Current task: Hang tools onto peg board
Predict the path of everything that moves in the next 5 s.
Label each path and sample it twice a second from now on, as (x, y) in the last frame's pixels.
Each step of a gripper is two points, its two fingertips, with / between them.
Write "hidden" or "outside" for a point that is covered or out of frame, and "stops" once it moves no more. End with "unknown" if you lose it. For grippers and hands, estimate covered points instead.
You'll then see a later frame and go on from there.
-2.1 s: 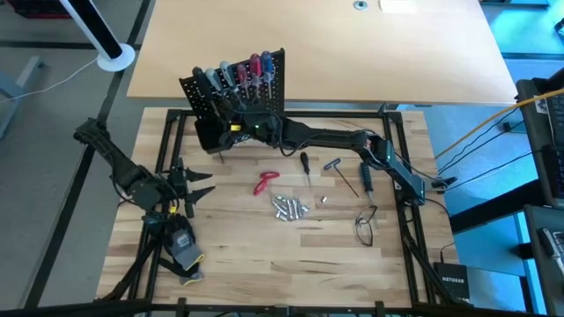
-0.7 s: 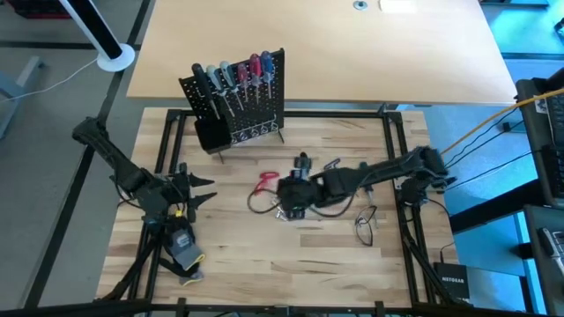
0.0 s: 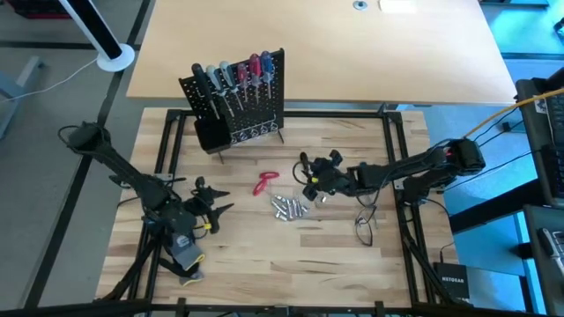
small black screwdriver: (306, 166) (306, 166) (306, 166) (301, 166) (300, 166) (300, 166) (296, 153) (279, 127) (264, 149) (260, 186) (251, 196)
robot's left gripper: (231, 194)/(234, 203) (234, 195)/(237, 204) (234, 195)/(237, 204) (234, 195)/(237, 205) (234, 196)/(237, 205) (234, 196)/(237, 205) (234, 196)/(237, 205) (234, 196)/(237, 206) (238, 197)/(241, 207) (253, 187)/(256, 198) (257, 194)/(258, 205)
robot's right gripper: (303, 171)/(308, 164) (309, 170)/(315, 164) (306, 161)/(313, 157) (303, 167)/(309, 163) (300, 172)/(305, 168) (302, 170)/(306, 168) (296, 156)/(299, 154) (275, 129)/(278, 126) (260, 152)/(261, 148) (255, 192)/(254, 186) (247, 198)/(246, 192)

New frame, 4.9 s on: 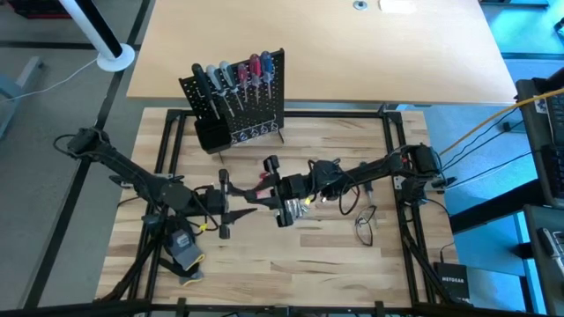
small black screwdriver: (251, 196) (250, 195) (248, 193) (247, 191) (262, 151) (272, 124) stops
robot's left gripper: (257, 195)/(257, 207) (258, 196)/(258, 197) (243, 196)/(243, 197) (241, 192)/(241, 196) (227, 184)/(228, 193) (228, 180)/(229, 188) (229, 177)/(230, 186) stops
robot's right gripper: (247, 198)/(246, 192) (247, 199)/(246, 192) (244, 198)/(242, 192) (241, 195)/(241, 189) (252, 153)/(254, 148) (269, 120)/(271, 116) (271, 116)/(273, 113) (271, 122)/(272, 119) (271, 125)/(274, 119) (283, 127)/(287, 118) (307, 150)/(310, 140)

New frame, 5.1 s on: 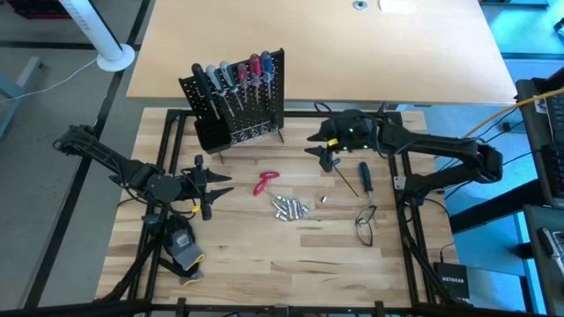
robot's left gripper: (232, 179)/(234, 187) (236, 183)/(238, 191) (240, 185)/(242, 193) (236, 190)/(238, 197) (235, 192)/(237, 199) (234, 206)/(235, 213) (237, 204)/(239, 211) (236, 206)/(237, 214) (234, 211)/(235, 218) stops
robot's right gripper: (305, 150)/(307, 140) (289, 180)/(290, 169) (285, 197)/(286, 187) (279, 197)/(281, 187) (277, 197)/(278, 186) (279, 200)/(280, 189) (286, 195)/(289, 184) (342, 183)/(349, 174) (363, 188)/(372, 184) (368, 199)/(378, 196) (367, 199)/(372, 197)

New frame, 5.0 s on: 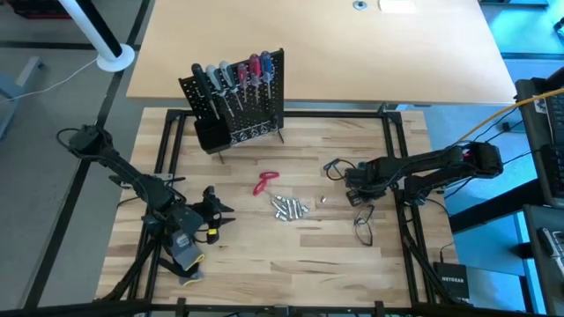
teal and black screwdriver: (366, 181) (356, 174) (323, 144) (288, 131) (273, 141) (271, 164) (265, 176) (257, 185) stops
robot's left gripper: (234, 211)/(235, 218) (234, 211)/(235, 218) (234, 211)/(235, 218) (234, 211)/(235, 218) (245, 207)/(245, 215) (256, 189)/(258, 197) (260, 193)/(260, 201) (259, 198)/(259, 198) stops
robot's right gripper: (367, 199)/(372, 197) (366, 188)/(368, 187) (330, 160)/(331, 159) (287, 141)/(288, 140) (270, 155)/(270, 153) (265, 173)/(265, 170) (252, 192)/(252, 189) (250, 194)/(250, 192) (251, 199)/(250, 191) (251, 198)/(250, 187) (249, 193)/(249, 192)

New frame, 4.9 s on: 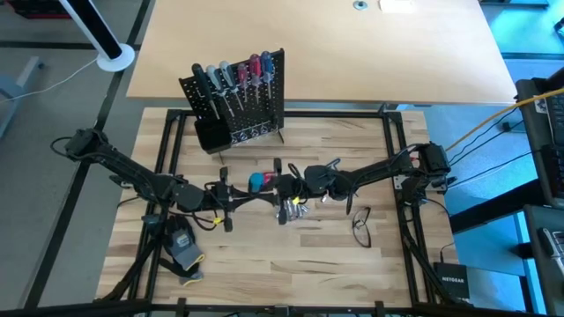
teal and black screwdriver: (256, 184) (256, 182) (257, 137) (263, 113) (263, 113) (263, 112) (261, 114) (260, 116) (262, 118) (265, 120) (259, 128)
robot's left gripper: (256, 196)/(256, 196) (254, 191)/(255, 197) (235, 183)/(236, 191) (236, 178)/(238, 186) stops
robot's right gripper: (249, 195)/(248, 193) (249, 187)/(250, 186) (257, 146)/(257, 145) (262, 121)/(262, 120) (261, 122)/(261, 121) (260, 121)/(260, 120) (261, 123)/(262, 122) (261, 128)/(261, 127) (263, 129)/(264, 128) stops

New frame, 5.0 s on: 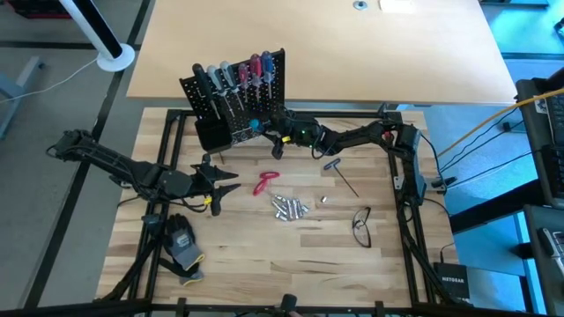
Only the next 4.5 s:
robot's left gripper: (239, 176)/(241, 183) (239, 176)/(240, 183) (238, 176)/(240, 184) (235, 179)/(237, 187) (227, 189)/(229, 196) (228, 194)/(230, 201) (226, 206)/(227, 213) stops
robot's right gripper: (263, 133)/(266, 127) (264, 135)/(266, 129) (272, 137)/(275, 130) (291, 144)/(294, 137) (321, 167)/(325, 161) (278, 190)/(280, 184) (262, 196)/(265, 190) (265, 192)/(268, 185) stops

